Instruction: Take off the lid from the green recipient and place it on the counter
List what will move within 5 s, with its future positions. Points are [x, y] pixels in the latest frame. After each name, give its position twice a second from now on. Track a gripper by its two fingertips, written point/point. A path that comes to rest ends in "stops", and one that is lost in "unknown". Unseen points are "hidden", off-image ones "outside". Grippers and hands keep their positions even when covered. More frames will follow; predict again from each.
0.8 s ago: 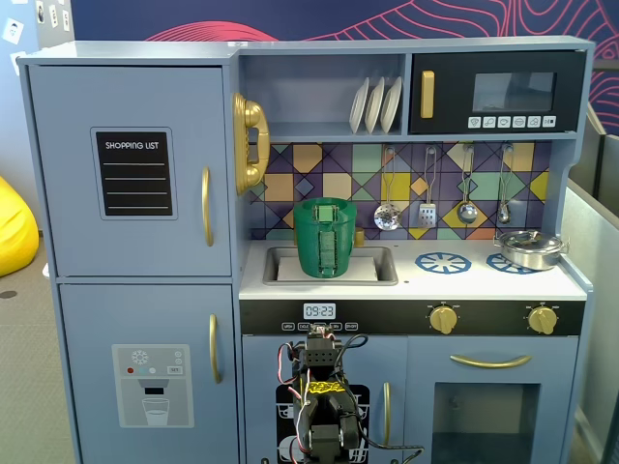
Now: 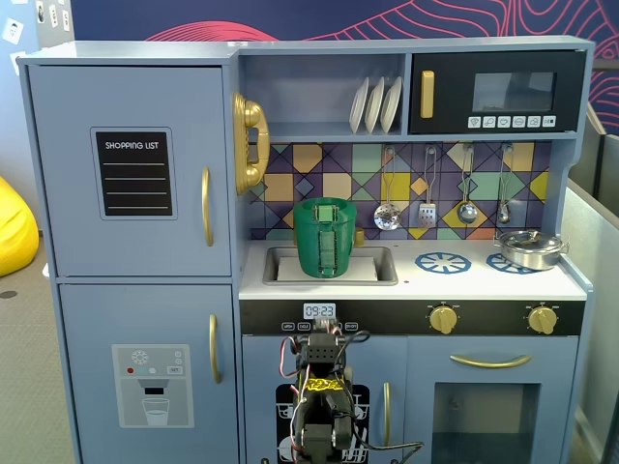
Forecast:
green plastic lid: [325, 210] [325, 210] [325, 210] [325, 210] [324, 209] [324, 209] [326, 201] [391, 208] [435, 225] [443, 255] [443, 270]
black robot gripper: [318, 342]/[326, 342] [316, 293]/[330, 293] [313, 244]/[335, 244] [312, 214]/[337, 214] [314, 214]/[336, 212] [315, 214]/[335, 210] [316, 205]/[335, 200] [372, 210]/[390, 209] [410, 226]/[428, 228] [418, 254]/[436, 258] [418, 268]/[437, 272]

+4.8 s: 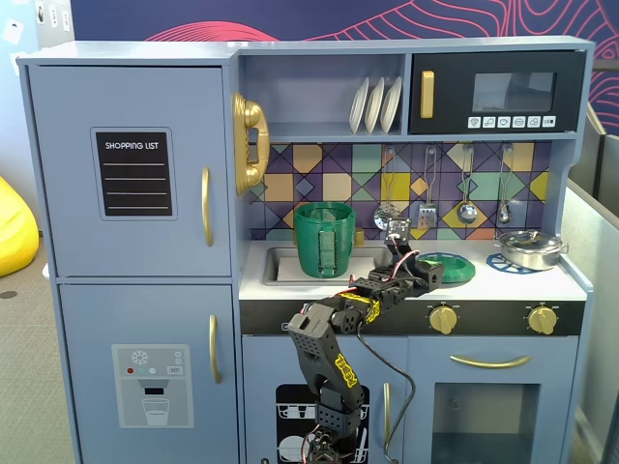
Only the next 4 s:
black robot gripper: [420, 268]/[438, 272] [415, 268]/[436, 272] [410, 268]/[434, 273] [359, 252]/[389, 257] [327, 289]/[347, 290] [319, 333]/[329, 333] [320, 352]/[328, 352] stops

